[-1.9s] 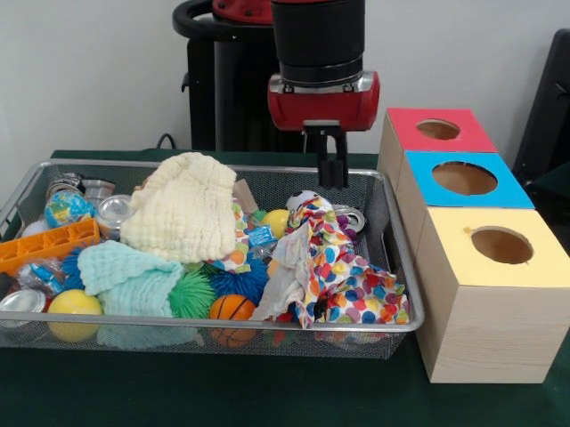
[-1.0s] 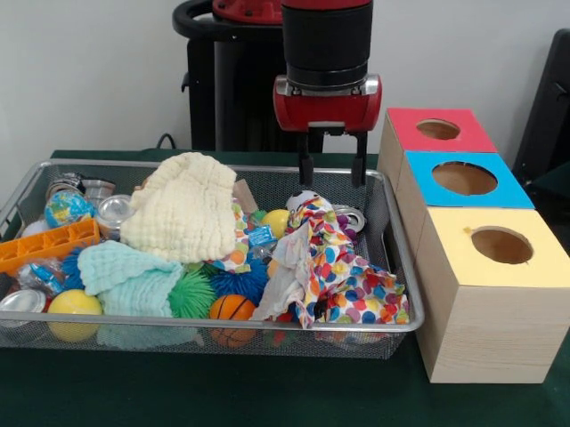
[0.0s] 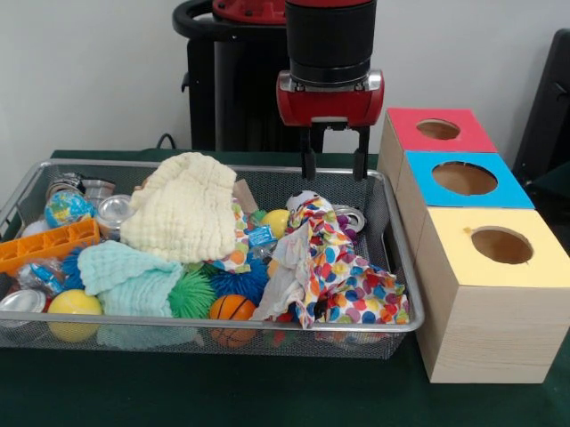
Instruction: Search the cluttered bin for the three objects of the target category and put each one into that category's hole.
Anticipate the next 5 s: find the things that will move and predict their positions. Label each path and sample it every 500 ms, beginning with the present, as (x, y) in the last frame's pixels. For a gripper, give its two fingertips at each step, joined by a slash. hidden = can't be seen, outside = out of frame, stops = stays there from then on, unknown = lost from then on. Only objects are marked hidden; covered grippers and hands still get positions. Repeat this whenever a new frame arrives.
gripper: (348, 178)/(310, 179) (347, 178)/(309, 179) (346, 179)/(308, 180) (340, 182)/(302, 182) (323, 182)/(285, 182) (298, 199)/(259, 198) (280, 228)/(244, 226) (281, 242)/(247, 241) (282, 246)/(248, 246) (278, 247)/(244, 247) (272, 242)/(238, 242)

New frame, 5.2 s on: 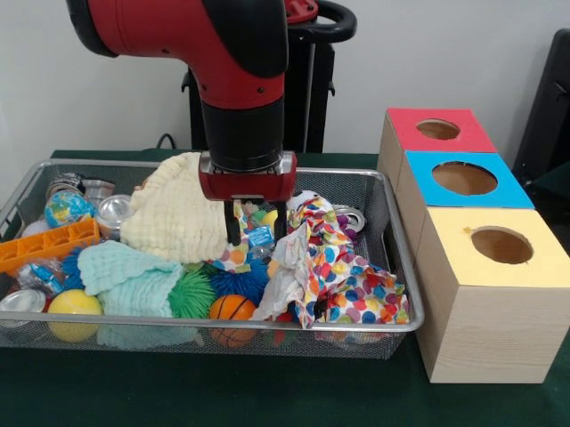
gripper: (271, 243)/(237, 243) (270, 259)/(237, 259) (269, 266)/(237, 266) (270, 243)/(239, 244) (274, 217)/(244, 218) (278, 215)/(248, 216) (274, 218)/(244, 219) (269, 216)/(238, 216) (280, 217)/(249, 219) (290, 232)/(259, 233) (284, 241)/(253, 242)

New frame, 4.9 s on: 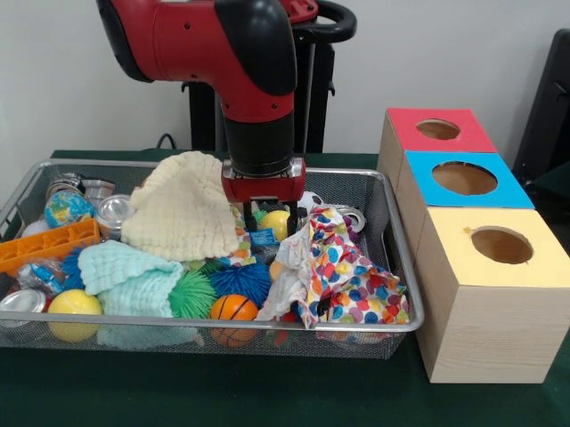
crushed plastic bottle with blue label: (263, 241) (262, 241) (259, 241) (253, 245) (249, 248) (244, 250) (243, 250) (242, 250) (242, 246) (242, 229) (234, 212)
gripper: (285, 239)/(255, 240) (282, 240)/(252, 240) (275, 240)/(245, 240) (263, 247)/(233, 246) (258, 252)/(228, 251) (252, 261)/(222, 260) (250, 261)/(222, 260) (247, 262)/(221, 260) (248, 262)/(221, 261) (249, 237)/(221, 236) (235, 212)/(230, 212)

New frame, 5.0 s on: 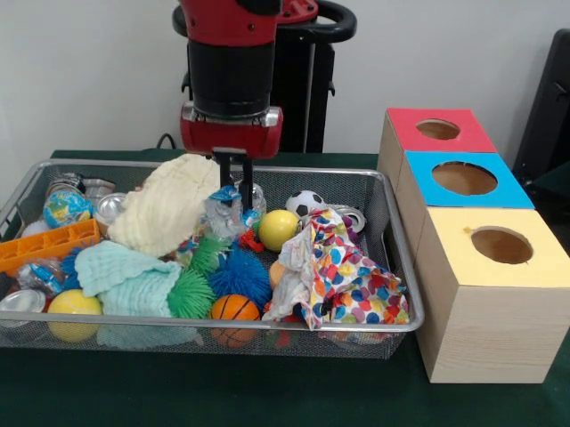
crushed plastic bottle with blue label: (233, 210) (264, 179) (332, 151) (392, 137) (406, 141) (417, 160) (440, 171) (437, 172) (431, 175) (432, 174) (447, 165)
gripper: (233, 203)/(231, 203) (272, 170)/(269, 170) (350, 140)/(348, 140) (398, 131)/(396, 131) (405, 141)/(403, 141) (422, 160)/(420, 160) (443, 163)/(441, 163) (432, 168)/(430, 168) (426, 175)/(424, 175) (433, 169)/(431, 168) (448, 158)/(446, 158)

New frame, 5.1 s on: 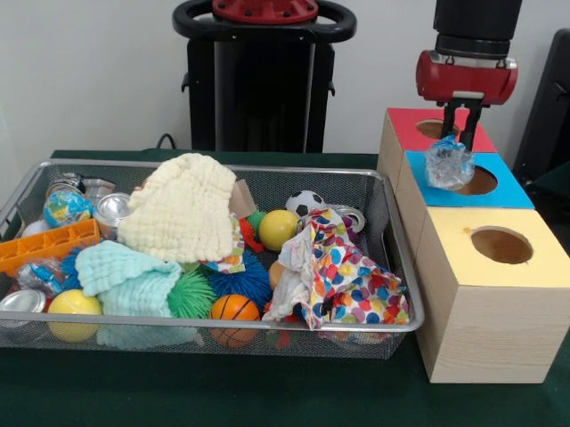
crushed plastic bottle with blue label: (450, 163) (450, 163) (451, 161) (461, 155) (462, 154) (458, 156) (447, 157) (446, 157) (446, 157) (454, 181) hidden
gripper: (448, 158)/(446, 158) (448, 158)/(447, 157) (449, 156)/(447, 156) (461, 150)/(459, 150) (461, 148)/(460, 147) (460, 150)/(455, 150) (472, 154)/(439, 151) (469, 152)/(437, 149) (472, 145)/(440, 141) (485, 135)/(453, 131) (498, 135)/(465, 131)

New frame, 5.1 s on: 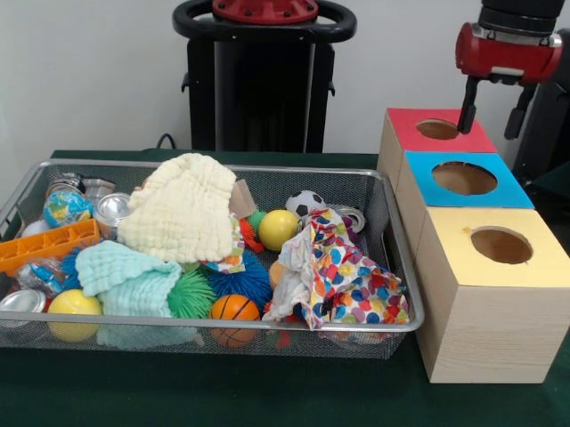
gripper: (499, 135)/(465, 131) (455, 139)/(418, 134) (325, 134)/(287, 127) (188, 153)/(157, 146) (164, 168)/(135, 161) (203, 183)/(171, 180) (219, 189)/(185, 188) (202, 185)/(166, 184) (150, 218)/(113, 216) (125, 279)/(90, 276) (103, 288)/(70, 284)

